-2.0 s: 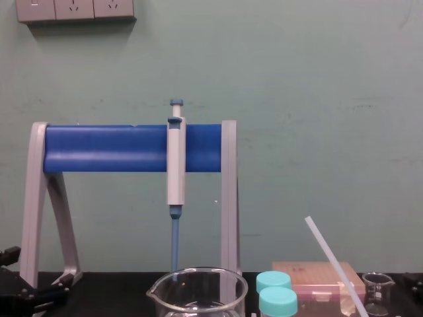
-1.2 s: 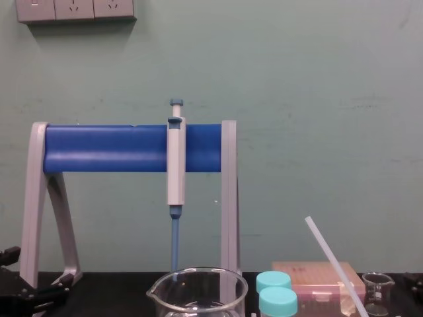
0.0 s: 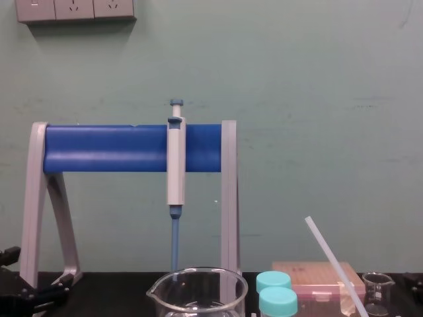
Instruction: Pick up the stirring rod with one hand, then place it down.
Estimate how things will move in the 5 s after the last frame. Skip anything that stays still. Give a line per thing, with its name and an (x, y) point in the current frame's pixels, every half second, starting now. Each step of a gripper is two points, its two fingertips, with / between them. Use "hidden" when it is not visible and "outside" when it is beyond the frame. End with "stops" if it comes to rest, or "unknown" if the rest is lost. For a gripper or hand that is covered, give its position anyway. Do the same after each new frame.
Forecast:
right black gripper: (406, 279)/(422, 252) (406, 279)/(422, 252) (405, 277)/(422, 249) (382, 242)/(415, 207) (330, 230)/(377, 191) (306, 239)/(349, 203) (296, 249)/(337, 221) (291, 255)/(328, 233) (290, 257)/(325, 236) (289, 259)/(321, 240) (297, 255)/(315, 243)

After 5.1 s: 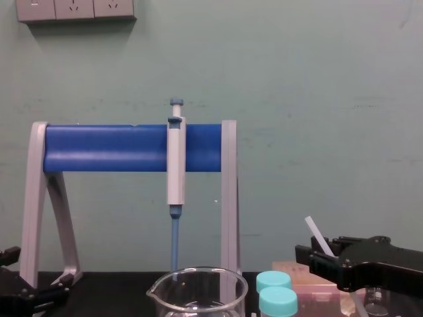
white stirring rod: (354, 299) (355, 298) (355, 298) (349, 268) (351, 219) (368, 204) (383, 207) (396, 215) stops
right black gripper: (299, 254)/(313, 244) (307, 251)/(311, 248) (307, 251)/(311, 248) (304, 217)/(309, 214) (310, 165)/(316, 161) (331, 146)/(338, 142) (348, 149)/(356, 144) (362, 155)/(371, 150) stops

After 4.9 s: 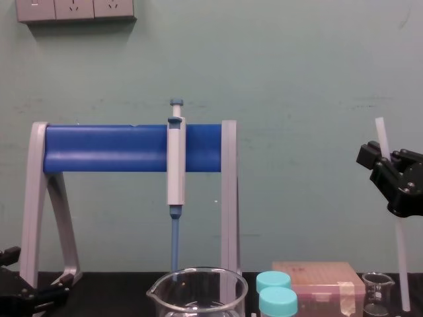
white stirring rod: (395, 215) (395, 215) (395, 215) (395, 215) (395, 215) (391, 218) (371, 223) (367, 246) (362, 269) (364, 287) (364, 289)
right black gripper: (362, 155)/(370, 149) (362, 155)/(370, 149) (362, 155)/(370, 149) (362, 155)/(370, 149) (362, 155)/(370, 149) (356, 157)/(364, 152) (336, 164)/(345, 158) (330, 188)/(339, 183) (325, 211)/(332, 207) (325, 233)/(332, 228) (326, 234)/(333, 230)

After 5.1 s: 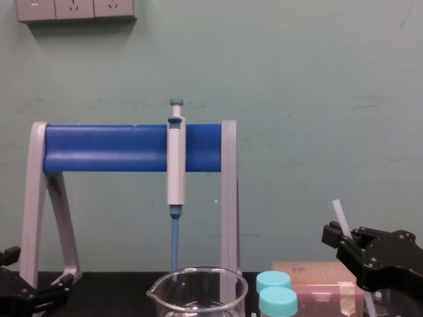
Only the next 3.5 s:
white stirring rod: (364, 289) (359, 293) (355, 296) stops
right black gripper: (326, 234)/(333, 230) (317, 239)/(338, 225) (308, 243)/(343, 220) (321, 230)/(362, 205) (339, 214)/(385, 187) (356, 206)/(405, 179) (368, 234)/(412, 207) (379, 263)/(420, 236)

